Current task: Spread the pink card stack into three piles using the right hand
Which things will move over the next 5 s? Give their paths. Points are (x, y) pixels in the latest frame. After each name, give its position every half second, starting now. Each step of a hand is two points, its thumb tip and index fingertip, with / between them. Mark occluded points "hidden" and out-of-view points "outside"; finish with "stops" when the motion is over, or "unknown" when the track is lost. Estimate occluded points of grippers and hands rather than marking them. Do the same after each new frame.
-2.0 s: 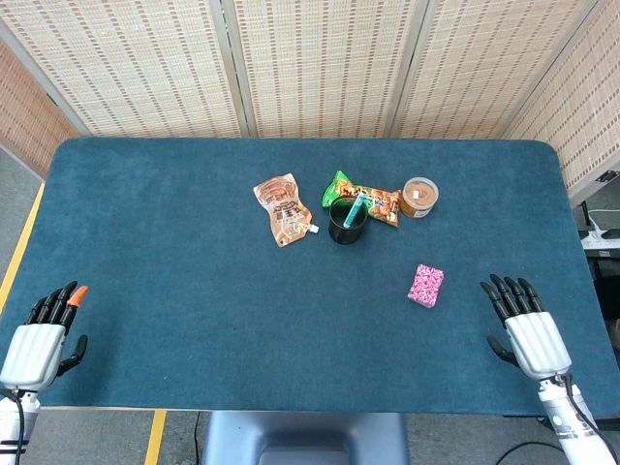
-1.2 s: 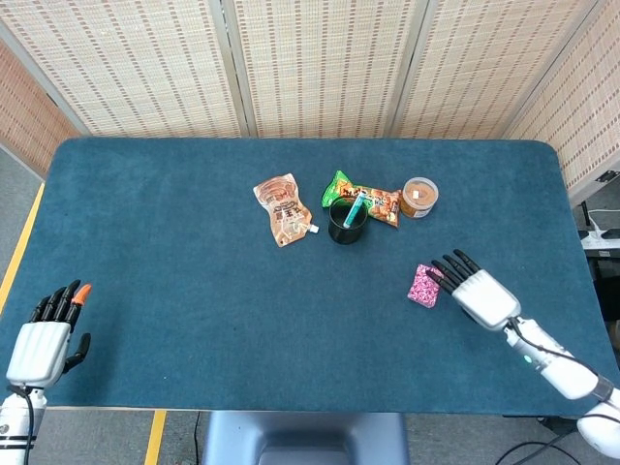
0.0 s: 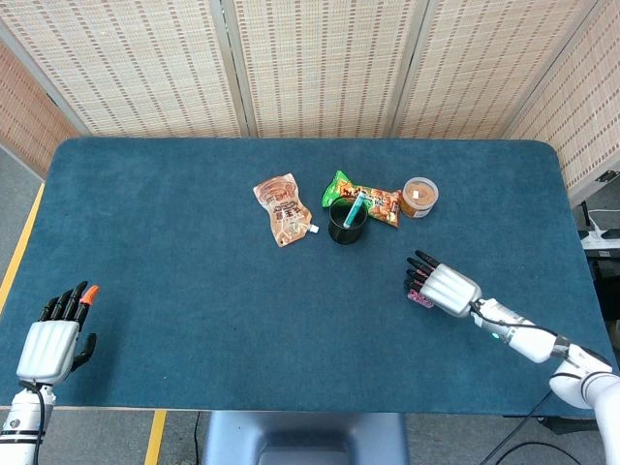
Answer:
pink card pile: (425, 286) (425, 286) (425, 286) (426, 287) (426, 287) (424, 287) (415, 298) (404, 329) (400, 332) stops
right robot hand: (426, 297)/(406, 285) (426, 296)/(408, 284) (426, 296)/(410, 285) (426, 296)/(410, 284) (425, 296)/(408, 283) (424, 296)/(406, 281) (415, 306)/(395, 293) (404, 340)/(384, 329) (401, 339)/(377, 323) (411, 321)/(382, 298) (426, 297)/(399, 275)

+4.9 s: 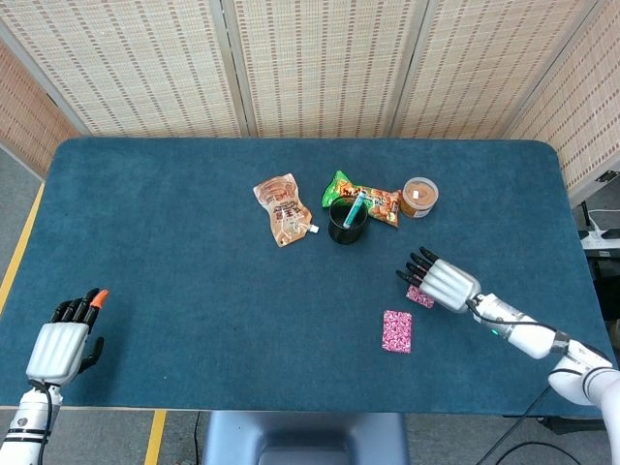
pink card pile: (425, 287) (425, 287) (425, 287) (426, 288) (426, 288) (425, 289) (425, 291) (424, 291) (409, 294) (383, 303) (359, 314)
right robot hand: (426, 297)/(397, 272) (426, 297)/(407, 286) (426, 297)/(408, 287) (426, 298)/(410, 287) (426, 299)/(410, 288) (425, 299)/(407, 287) (424, 300)/(406, 286) (424, 300)/(405, 284) (408, 304)/(389, 290) (382, 314)/(362, 302) (359, 324)/(334, 312)

